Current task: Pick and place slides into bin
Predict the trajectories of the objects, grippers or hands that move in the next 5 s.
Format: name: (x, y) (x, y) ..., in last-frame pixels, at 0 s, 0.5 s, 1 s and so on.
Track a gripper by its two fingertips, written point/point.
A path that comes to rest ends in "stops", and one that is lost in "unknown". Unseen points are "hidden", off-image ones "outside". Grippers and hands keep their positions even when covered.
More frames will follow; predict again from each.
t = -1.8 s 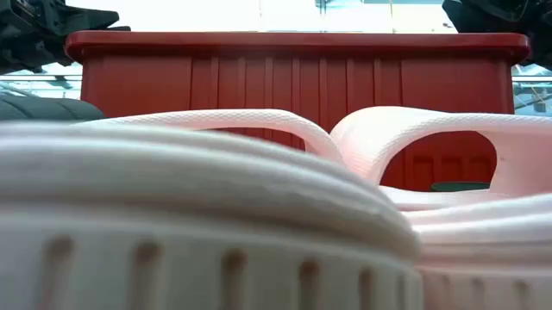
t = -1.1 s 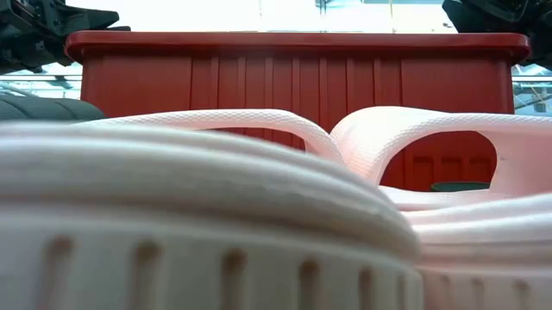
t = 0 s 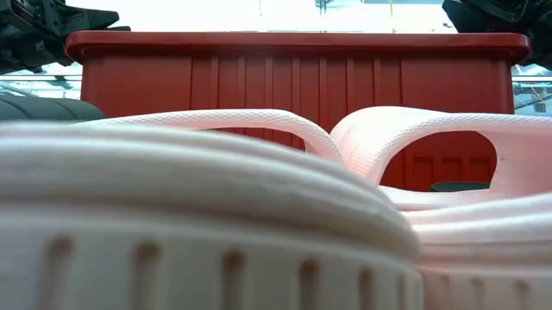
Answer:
left gripper: (118, 16)/(130, 28) (118, 16)/(130, 28) (118, 16)/(130, 28) (118, 16)/(130, 28) (118, 16)/(130, 28) (126, 24)/(126, 34) (115, 28)/(118, 34) (105, 32)/(109, 33) (98, 34)/(104, 33) outside outside
right gripper: (443, 5)/(459, 34) (443, 5)/(459, 34) (443, 5)/(459, 34) (443, 5)/(459, 34) (443, 5)/(459, 34) (443, 5)/(459, 34) (451, 14)/(463, 33) (459, 24)/(467, 33) (463, 29)/(470, 33) outside outside

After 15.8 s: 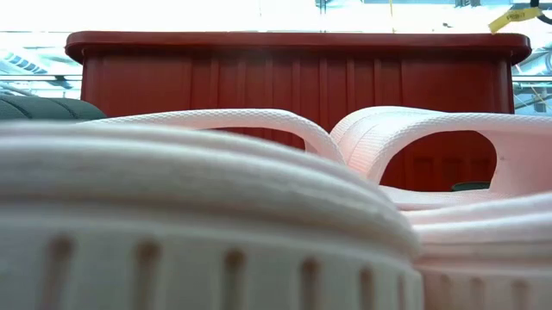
dark green slide: hidden hidden hidden hidden hidden hidden hidden (335, 1) (314, 36) hidden hidden
right gripper: outside outside outside outside outside outside outside outside (304, 25)/(323, 36) (297, 84)/(316, 93) (292, 116)/(311, 125)

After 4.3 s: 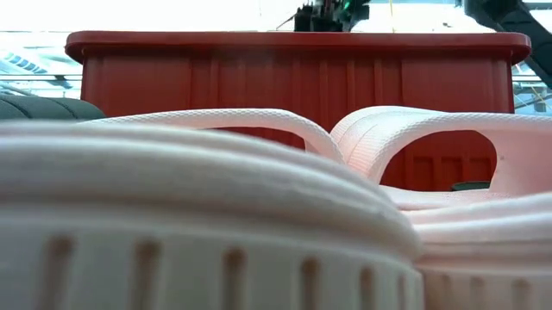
right gripper: (300, 69)/(319, 77) (293, 108)/(312, 116) (290, 129)/(309, 138) (288, 142)/(309, 151) (286, 150)/(310, 158) (283, 148)/(312, 155) (279, 131)/(317, 139) (279, 98)/(318, 109) (287, 40)/(315, 57) (319, 5)/(334, 19) outside

